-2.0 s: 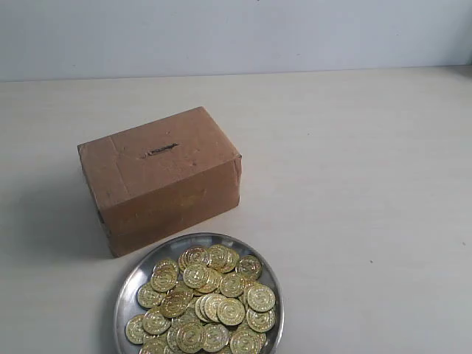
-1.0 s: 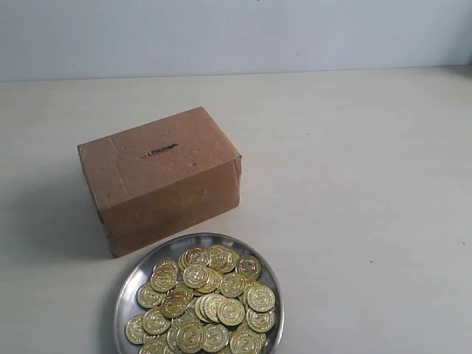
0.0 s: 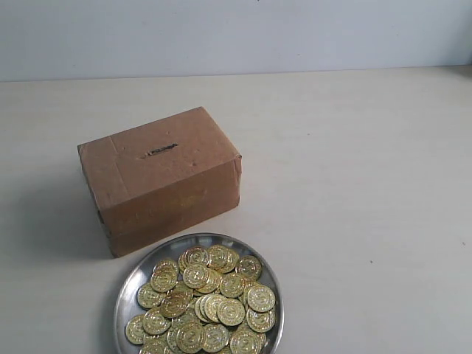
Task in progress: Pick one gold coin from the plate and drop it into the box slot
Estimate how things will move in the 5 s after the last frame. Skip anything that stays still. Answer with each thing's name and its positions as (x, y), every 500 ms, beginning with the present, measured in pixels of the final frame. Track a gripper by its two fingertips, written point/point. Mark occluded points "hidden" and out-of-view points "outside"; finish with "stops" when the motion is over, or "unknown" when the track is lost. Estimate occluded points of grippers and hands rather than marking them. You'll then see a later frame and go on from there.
robot's right gripper: outside outside (418, 165)/(418, 165) (297, 234)/(297, 233) (241, 295)/(241, 295) (216, 293)/(222, 260) (190, 290)/(195, 258) (194, 294)/(197, 257) (194, 296)/(197, 260) (192, 292)/(195, 260) (193, 291)/(195, 261)

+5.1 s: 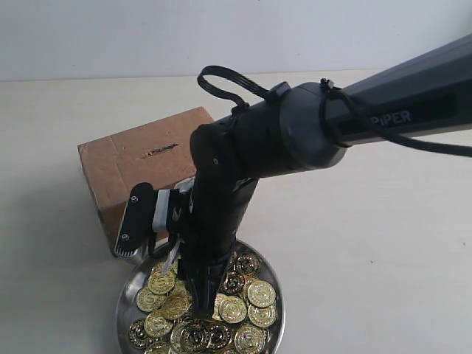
gold coin: hidden (178, 280) (185, 294) (187, 301) (183, 295) (171, 277) (168, 265) (160, 251) (154, 254) hidden hidden
robot's left gripper: outside outside outside outside outside (30, 287)/(38, 267) (121, 276)/(149, 247) (138, 266)/(168, 241) (159, 256)/(187, 232) (170, 249)/(178, 242) (172, 246)/(173, 245)
robot's right gripper: (192, 290)/(194, 259) (185, 297)/(190, 262) (188, 316)/(192, 277) (193, 325)/(196, 285) (189, 321)/(192, 281) (175, 301)/(179, 262) (168, 283)/(172, 245) (165, 271)/(170, 233) (157, 274)/(163, 236) stops

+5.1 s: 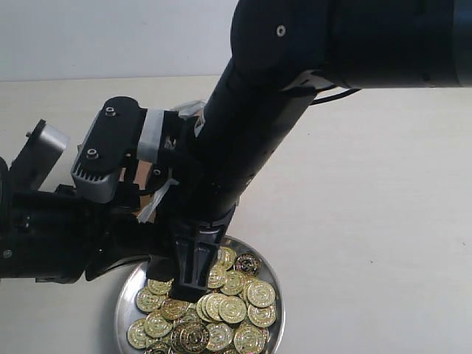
gold coin: hidden hidden hidden (146, 139) (157, 148) hidden hidden hidden hidden hidden hidden
robot's left gripper: (173, 245)/(175, 244) (128, 194)/(129, 193) (133, 110)/(134, 111) (167, 136)/(168, 137) (170, 142)/(171, 143) (167, 137)/(176, 152) (163, 68)/(164, 68) (161, 37)/(161, 38) (155, 31)/(156, 32) (11, 46)/(11, 47) outside
robot's right gripper: (154, 278)/(163, 227) (204, 235)/(226, 182) (235, 237)/(268, 191) (253, 210)/(289, 167) (255, 196)/(293, 153) (257, 169)/(300, 125) (222, 152)/(262, 105) (205, 83)/(261, 18) (227, 50)/outside outside outside

